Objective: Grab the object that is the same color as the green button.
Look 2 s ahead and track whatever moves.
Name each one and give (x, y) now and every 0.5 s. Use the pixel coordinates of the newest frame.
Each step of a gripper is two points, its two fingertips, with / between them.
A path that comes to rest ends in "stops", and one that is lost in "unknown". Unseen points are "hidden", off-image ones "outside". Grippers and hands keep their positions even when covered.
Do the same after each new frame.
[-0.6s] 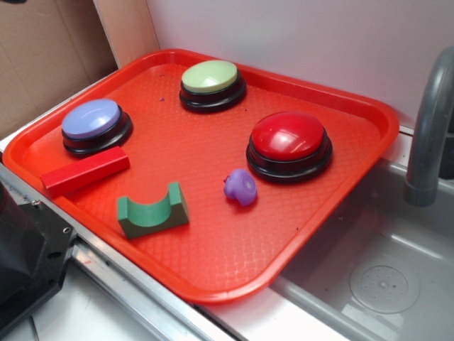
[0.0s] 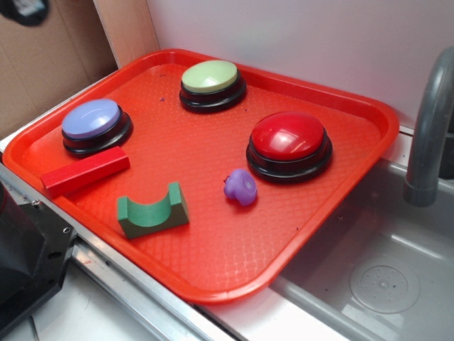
robot's right gripper: (9, 10)/(39, 22) (114, 58)/(130, 84) (148, 144)/(153, 180) (161, 194)/(167, 235) (173, 208)/(181, 244)

